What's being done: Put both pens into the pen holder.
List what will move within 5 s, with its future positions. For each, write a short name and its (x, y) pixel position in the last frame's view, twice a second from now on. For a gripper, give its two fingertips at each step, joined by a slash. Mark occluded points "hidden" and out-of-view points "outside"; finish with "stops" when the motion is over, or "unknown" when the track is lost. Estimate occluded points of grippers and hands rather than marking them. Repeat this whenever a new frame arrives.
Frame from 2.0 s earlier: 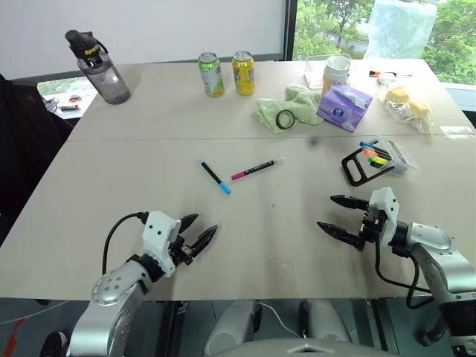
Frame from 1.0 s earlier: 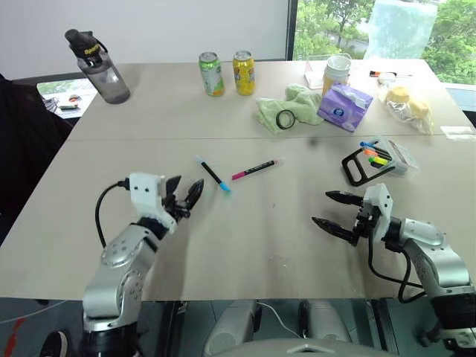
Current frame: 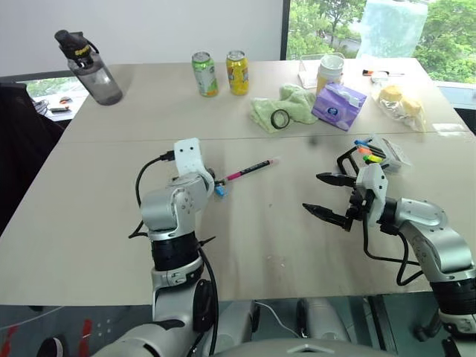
black pen with blue ends: (208, 178) (226, 173) (244, 167) (260, 166) (268, 173) (303, 140) (339, 117) (362, 131) (361, 136) (368, 142) (374, 148)
left gripper: (201, 175)/(214, 175) (223, 169)/(232, 170) (244, 163)/(250, 166) (259, 164)/(263, 170) (265, 163)/(275, 176) (252, 156)/(277, 179) (255, 161)/(276, 189) (251, 161)/(270, 191) (254, 158)/(273, 189) (249, 155)/(270, 185) (245, 152)/(267, 180)
right gripper: (316, 176)/(302, 204) (300, 167)/(285, 187) (284, 158)/(268, 169) (266, 155)/(251, 159) (263, 152)/(259, 153) (294, 123)/(289, 126) (315, 103)/(312, 114) (344, 119)/(340, 130) (343, 129)/(341, 138) (335, 121)/(330, 144) (328, 114)/(319, 150)

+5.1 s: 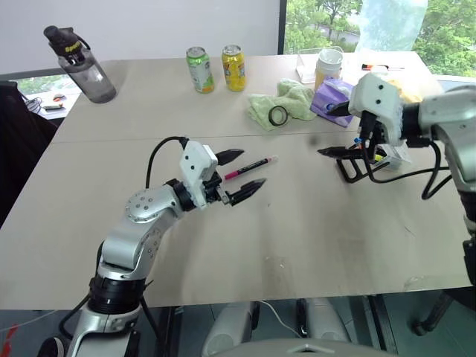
black pen with pink ends: (251, 167) (251, 167) (251, 167) (255, 149) (262, 122) (269, 100) (278, 101) (292, 105) (312, 116) (333, 127) (349, 136)
left gripper: (244, 151)/(266, 179) (229, 155)/(248, 178) (235, 158)/(250, 180) (244, 150)/(253, 164) (252, 131)/(258, 140) (260, 117)/(264, 121) (270, 120)/(273, 125) (268, 125)/(280, 139) (264, 130)/(279, 151) (260, 136)/(278, 164) (258, 133)/(276, 164)
right gripper: (326, 112)/(317, 151) (318, 151)/(309, 187) (328, 165)/(314, 196) (314, 147)/(303, 171) (289, 112)/(282, 124) (270, 83)/(265, 86) (271, 80)/(267, 82) (281, 87)/(277, 91) (299, 102)/(295, 107) (318, 116)/(314, 124) (331, 127)/(327, 135)

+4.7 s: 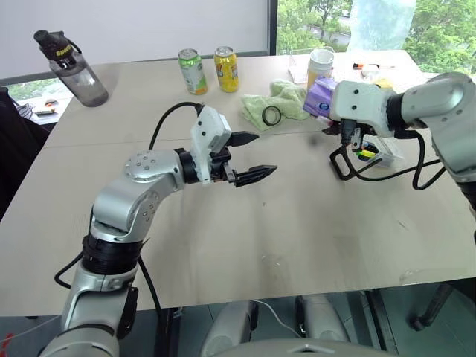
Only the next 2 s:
black pen with pink ends: (341, 131) (354, 139) (360, 142) (363, 143) (366, 144)
left gripper: (260, 136)/(277, 167) (257, 131)/(276, 162) (257, 129)/(277, 159) (227, 162)/(250, 184) (200, 193)/(226, 210)
right gripper: (326, 123)/(322, 131) (334, 130)/(331, 137) (335, 114)/(327, 138) (318, 147)/(306, 179) (312, 187)/(298, 214)

